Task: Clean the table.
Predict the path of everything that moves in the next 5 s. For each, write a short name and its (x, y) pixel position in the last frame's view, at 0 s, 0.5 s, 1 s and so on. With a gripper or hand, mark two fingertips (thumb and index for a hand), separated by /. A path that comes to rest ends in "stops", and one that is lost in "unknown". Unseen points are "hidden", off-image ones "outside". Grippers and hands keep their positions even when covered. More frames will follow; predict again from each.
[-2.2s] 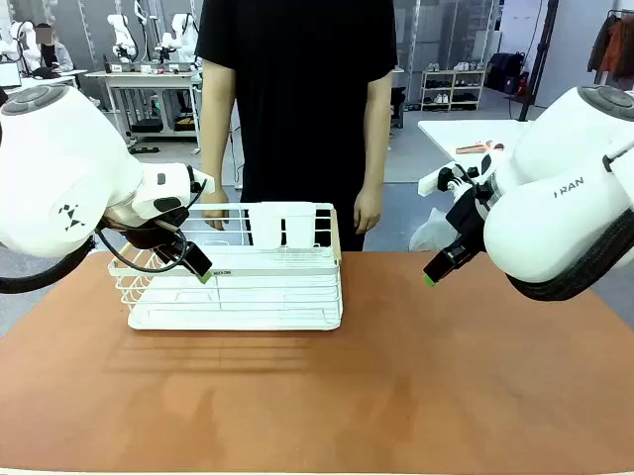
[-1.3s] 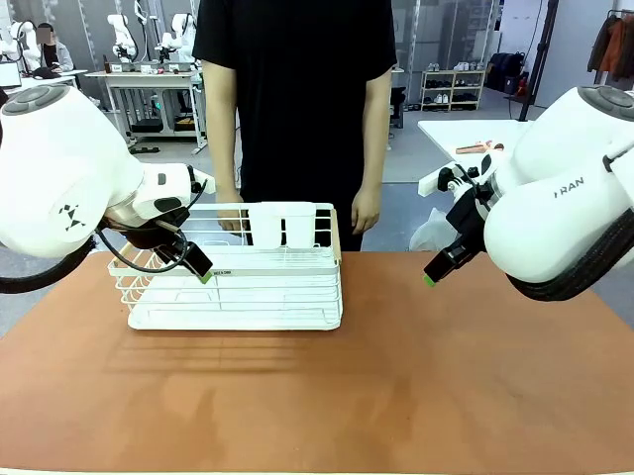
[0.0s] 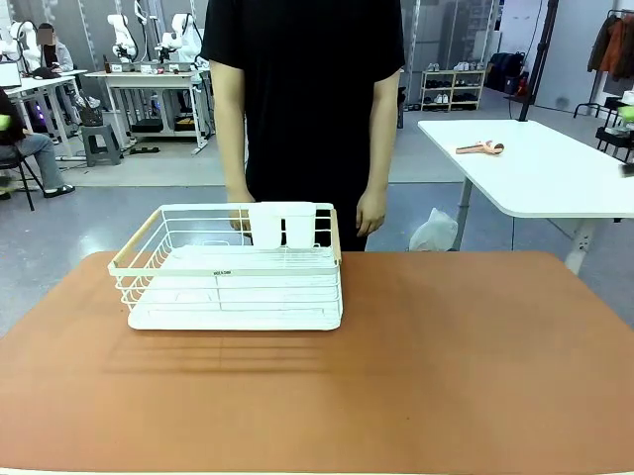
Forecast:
pink-handled lint roller: (480, 148) (480, 148) (480, 148) (480, 148) (480, 148) (481, 145) (478, 134) (456, 140) (342, 168) (354, 160) (379, 160)
hand on the left: (254, 225)/(249, 235) (251, 230)/(247, 238) (269, 228)/(264, 238) (287, 226)/(281, 237) (342, 216)/(334, 227) (382, 209)/(373, 219) (366, 210)/(357, 220) (357, 207)/(353, 218) (355, 147)/(352, 161) (345, 149)/(344, 161) (332, 162)/(336, 176)
hand on the right: (358, 227)/(360, 236) (357, 227)/(359, 236) (360, 208)/(361, 217) (363, 190)/(364, 198) (418, 164)/(424, 168) (465, 142)/(472, 144) (472, 136)/(466, 147) (449, 136)/(443, 146) (356, 147)/(356, 162) (354, 148)/(351, 162) (378, 153)/(371, 168)
robot's left gripper: (7, 133)/(19, 187) outside outside stops
robot's right gripper: (619, 170)/(623, 117) outside outside stops

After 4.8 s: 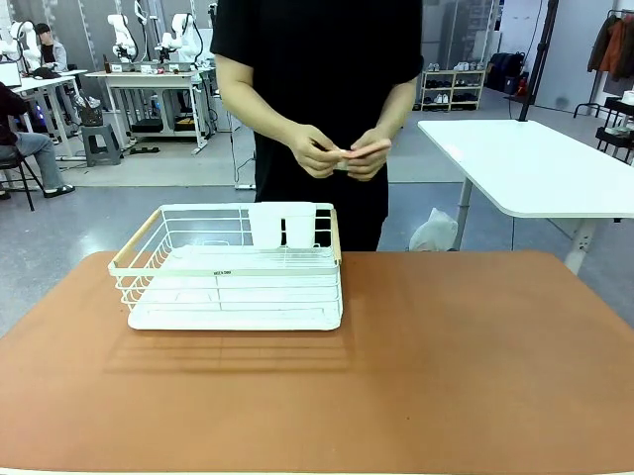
pink-handled lint roller: (361, 155) (414, 167) (476, 174) (472, 178) (467, 180) (472, 180) (476, 181) stops
hand on the left: (340, 150)/(340, 160) (312, 182)/(316, 199) (263, 214)/(257, 226) (275, 218)/(269, 229) (258, 225)/(252, 236) (249, 231)/(246, 242) stops
hand on the right: (354, 148)/(349, 162) (418, 160)/(407, 175) (482, 165)/(467, 181) (479, 167)/(464, 184) (475, 168)/(459, 186) (478, 167)/(463, 185) (482, 168)/(467, 187) (483, 170)/(469, 188) (483, 171)/(469, 189) (483, 169)/(469, 188) (485, 166)/(469, 192)
robot's right gripper: outside outside outside (626, 199)/(614, 144) (557, 196)/(541, 143) (524, 189)/(509, 138) (511, 194)/(495, 145) (507, 190)/(494, 150) (499, 182)/(493, 163) stops

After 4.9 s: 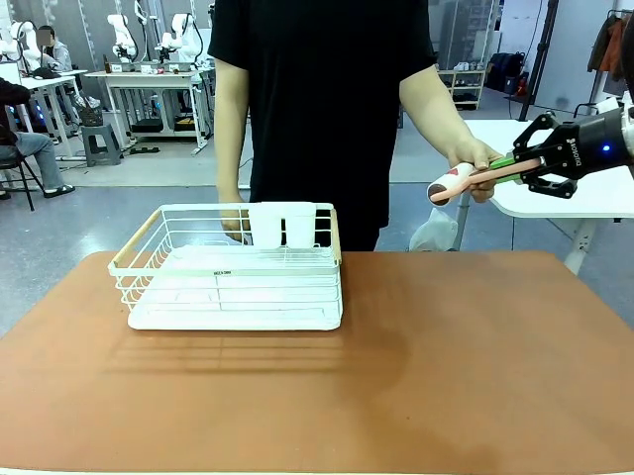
white wire dish rack: (230, 267) (230, 267) (230, 267) (230, 267) (230, 267) (232, 234) (252, 186) (284, 175) (334, 188) (291, 177) (275, 165)
pink-handled lint roller: (478, 181) (478, 181) (478, 181) (478, 181) (478, 181) (478, 181) (478, 181) (478, 181) (479, 185) (487, 225) (442, 245)
hand on the left: (248, 231)/(245, 242) (246, 231)/(242, 242) (220, 233)/(213, 244) (178, 237)/(167, 248) (148, 241)/(133, 256) (169, 210)/(146, 237) (196, 165)/(172, 192) (230, 158)/(206, 176) (260, 166)/(244, 188) (224, 161)/(211, 178) (210, 150)/(199, 172)
hand on the right: (482, 167)/(469, 187) (493, 161)/(473, 210) (460, 179)/(444, 229) (398, 213)/(393, 246) (342, 242)/(349, 266) (342, 215)/(354, 246) (361, 177)/(371, 208) (381, 166)/(389, 201) (407, 182)/(416, 204) (357, 169)/(367, 186) (345, 157)/(355, 177)
robot's right gripper: (497, 176)/(495, 170) (498, 178)/(494, 168) (498, 179)/(494, 168) (498, 179)/(494, 168) (498, 179)/(494, 168) (498, 179)/(494, 168) (498, 179)/(494, 168) (498, 179)/(494, 168) (499, 184)/(494, 174) (504, 211)/(496, 204) (459, 233)/(451, 226)

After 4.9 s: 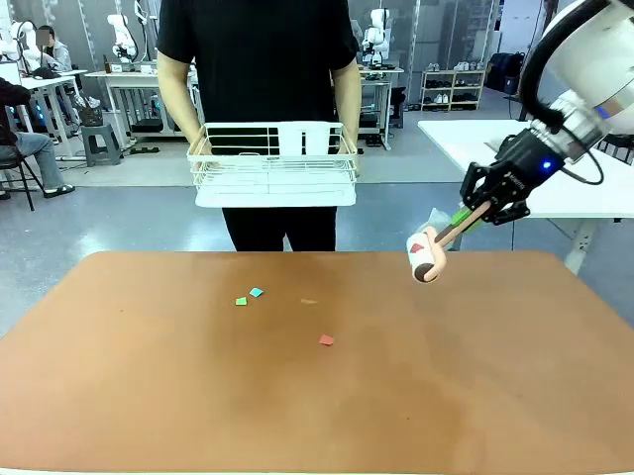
white wire dish rack: (273, 165) (283, 165) (300, 166) (302, 168) (301, 169) (299, 169) (297, 169) (299, 168) (302, 166) (307, 167) (308, 168)
pink-handled lint roller: (442, 244) (442, 245) (429, 261) (402, 292) (372, 299) (341, 305) (311, 312) (299, 312) (295, 305) (330, 272) (393, 246)
red paper scrap: (326, 340) (326, 340) (326, 340) (326, 340) (317, 334) (307, 329) (298, 323) hidden hidden (305, 280) (369, 257)
hand on the left: (207, 150)/(197, 172) (222, 148)/(209, 172) (239, 150)/(227, 173) (243, 153)/(230, 174) (242, 153)/(229, 173) (241, 153)/(228, 172) (240, 152)/(227, 171) (241, 152)/(228, 171) (243, 152)/(230, 172) (247, 157)/(235, 174) (247, 158)/(234, 175)
hand on the right: (343, 157)/(353, 177) (356, 154)/(365, 178) (371, 158)/(380, 180) (372, 160)/(381, 183) (370, 161)/(379, 184) (368, 162)/(377, 184) (366, 163)/(374, 185) (367, 162)/(376, 183) stops
robot's right gripper: (461, 231)/(453, 225) (461, 231)/(454, 225) (450, 246)/(443, 240) (423, 278)/(416, 272) (416, 294)/(409, 289) (381, 299)/(374, 293) (333, 301)/(326, 295) (311, 302)/(303, 296) (311, 300)/(304, 293) (351, 258)/(345, 250) (416, 235)/(410, 228)

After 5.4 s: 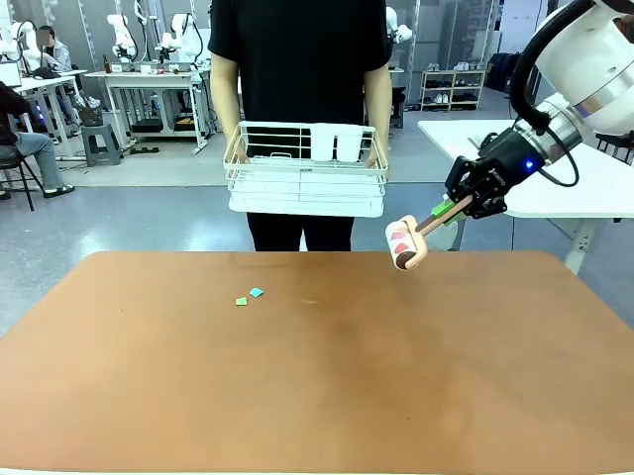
pink-handled lint roller: (422, 235) (416, 235) (410, 235) (382, 232) (341, 237) (329, 255) (327, 270) (324, 276) (314, 276) (281, 278) (238, 280)
red paper scrap: (401, 247) (395, 247) (388, 247) (361, 243) (319, 247) (307, 264) (306, 279) (303, 285) (298, 286) hidden hidden
blue paper scrap: (257, 292) (257, 292) (257, 292) (257, 292) (257, 292) (257, 292) (257, 292) (257, 292) (257, 292) (257, 292) (229, 278)
robot's right gripper: (442, 222)/(436, 216) (442, 222)/(436, 216) (442, 223)/(436, 217) (398, 218)/(391, 212) (349, 228)/(343, 222) (346, 244)/(339, 238) (345, 259)/(338, 253) (341, 265)/(335, 260) (336, 266)/(329, 260) (297, 269)/(290, 263) (254, 272)/(247, 266)

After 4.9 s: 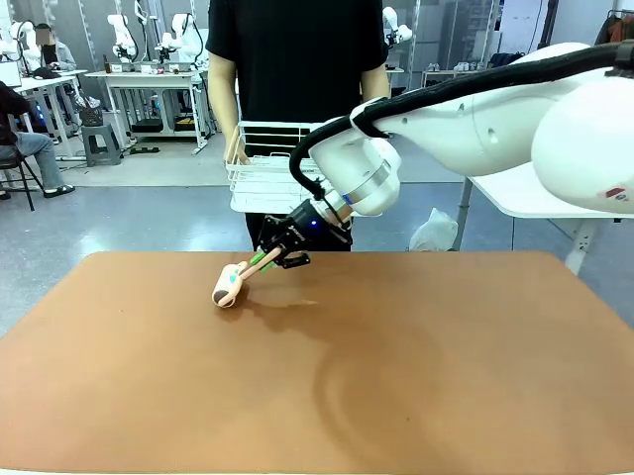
white wire dish rack: (308, 169) (307, 170) (306, 170) (306, 170) (306, 170) (308, 172) (311, 175) (313, 184) (315, 193) (313, 222) (308, 264)
pink-handled lint roller: (241, 280) (234, 272) (267, 237) (387, 223) (496, 250) (516, 252) stops
red paper scrap: hidden hidden hidden (377, 237) (491, 269) (511, 273) stops
blue paper scrap: (233, 278) (219, 270) (251, 236) (368, 227) (479, 259) (499, 262) stops
green paper scrap: hidden (225, 262) (255, 229) (369, 216) (477, 246) (496, 249) stops
hand on the left: (247, 160)/(234, 177) (246, 162)/(234, 178) (246, 162)/(233, 178) (246, 162)/(233, 178) (246, 162)/(233, 178) (247, 163)/(234, 180) (249, 166)/(237, 183) (248, 171)/(235, 190) (246, 176)/(234, 196) (235, 201)/(223, 223) (217, 240)/(204, 263)
hand on the right: (368, 164)/(378, 183) (368, 165)/(378, 184) (368, 165)/(377, 184) (368, 165)/(377, 184) (368, 165)/(378, 184) (369, 166)/(379, 185) (374, 168)/(385, 188) (383, 174)/(393, 194) (391, 180)/(401, 200) (400, 204)/(410, 226) (408, 240)/(420, 264)
robot's right gripper: (259, 272)/(253, 266) (251, 269)/(245, 263) (281, 216)/(275, 209) (404, 210)/(396, 204) (529, 230)/(517, 227) (539, 232)/(526, 229) stops

